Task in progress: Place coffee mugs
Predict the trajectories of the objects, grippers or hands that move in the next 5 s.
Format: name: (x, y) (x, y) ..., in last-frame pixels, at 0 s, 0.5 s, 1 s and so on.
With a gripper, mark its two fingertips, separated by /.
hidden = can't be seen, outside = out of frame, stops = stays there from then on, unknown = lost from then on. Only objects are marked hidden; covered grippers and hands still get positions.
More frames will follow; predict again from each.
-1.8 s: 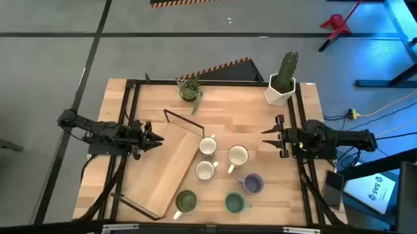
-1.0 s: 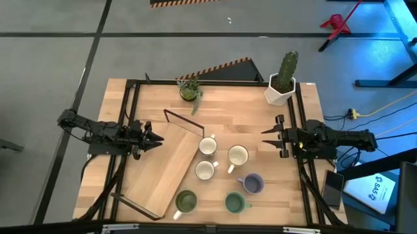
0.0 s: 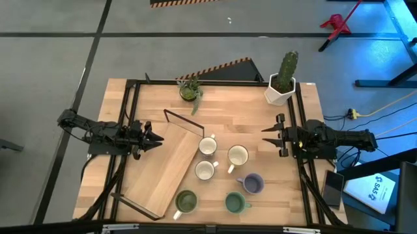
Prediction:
robot's left gripper: (164, 140)/(162, 144) (162, 132)/(161, 135) (153, 118)/(150, 121) (159, 116)/(157, 119) (178, 166)/(177, 171) (175, 189)/(175, 195) (186, 184)/(188, 189) (192, 179)/(193, 184) (181, 177)/(182, 184) (181, 186)/(182, 197) (184, 188)/(184, 200)
robot's right gripper: (263, 139)/(262, 132) (264, 130)/(264, 124) (266, 126)/(266, 121) (267, 126)/(266, 120) (262, 129)/(262, 124) (261, 134)/(261, 128) stops

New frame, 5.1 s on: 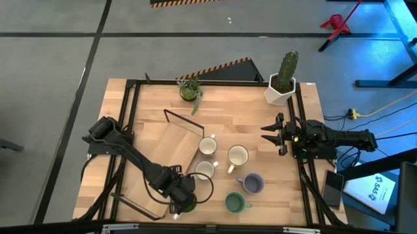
white mug with green interior: (186, 202) (186, 202) (187, 208) (177, 194) (172, 159) (169, 139) (168, 137) stops
robot's left gripper: (182, 187)/(183, 198) (184, 190)/(185, 198) (187, 194)/(187, 194) (180, 188)/(180, 189) (170, 139)/(170, 139) (168, 127)/(168, 128) (171, 127)/(171, 127) (170, 122)/(170, 123) (171, 120)/(171, 124) (171, 123)/(172, 130) (192, 135)/(192, 143)

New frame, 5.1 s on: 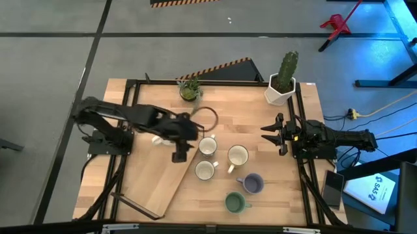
white patterned mug with dark rim: (208, 146) (208, 146) (208, 146) (208, 146) (207, 146) (207, 146) hidden hidden hidden hidden (182, 138)
robot's left gripper: (195, 139)/(195, 146) (206, 149)/(203, 155) (205, 148)/(202, 154) (205, 150)/(202, 156) (204, 149)/(202, 155) (203, 151)/(200, 157) (201, 153)/(201, 154) (209, 151)/(209, 151) (196, 152)/(196, 153) (185, 158)/(185, 158) (180, 151)/(180, 152)

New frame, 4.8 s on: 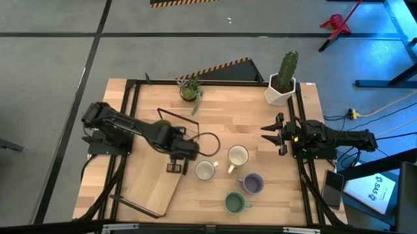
robot's left gripper: (183, 153)/(183, 153) (181, 152)/(181, 152) (179, 148)/(179, 149) (181, 145)/(180, 149) (183, 141)/(183, 147) (216, 141)/(215, 147) (229, 154)/(226, 159) (231, 156)/(227, 161) (230, 149)/(227, 154) (229, 144)/(227, 150) (225, 152)/(223, 157)
robot's right gripper: (261, 135)/(261, 129) (261, 135)/(261, 129) (261, 135)/(261, 129) (261, 135)/(261, 129) (261, 135)/(261, 129) (261, 135)/(261, 129) (261, 135)/(261, 129) (260, 141)/(260, 135) (258, 153)/(256, 147) (250, 157)/(249, 151) (241, 154)/(240, 148)

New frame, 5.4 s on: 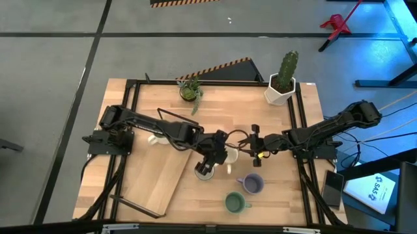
cream mug: (229, 155) (228, 155) (227, 153) (225, 141) (212, 141) (185, 163) (155, 169) (146, 156) (153, 154) stops
robot's left gripper: (225, 157)/(222, 162) (225, 158)/(222, 163) (223, 159)/(223, 160) (225, 149)/(224, 150) (208, 138)/(208, 138) (184, 164)/(184, 164) (153, 168)/(153, 168) (149, 157)/(149, 157) (157, 154)/(157, 154) (157, 157)/(158, 157) (156, 156)/(159, 159)

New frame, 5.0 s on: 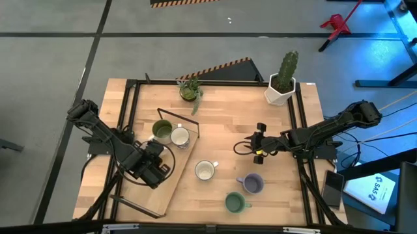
purple mug: (253, 184) (253, 184) (253, 184) (253, 184) (253, 183) (253, 177) (245, 160) (231, 146) (213, 160) (196, 189) (197, 198)
robot's left gripper: (156, 156)/(159, 159) (156, 155)/(162, 161) (161, 155)/(166, 162) (164, 154)/(169, 161) (165, 152)/(170, 159) stops
robot's right gripper: (243, 145)/(244, 139) (240, 149)/(240, 143) (246, 156)/(242, 148) (255, 169)/(250, 158) (254, 178)/(251, 168) (250, 172)/(250, 171) (239, 151)/(239, 151) (230, 138)/(230, 138) (211, 151)/(211, 151) (194, 181)/(194, 181) (195, 191)/(195, 191)

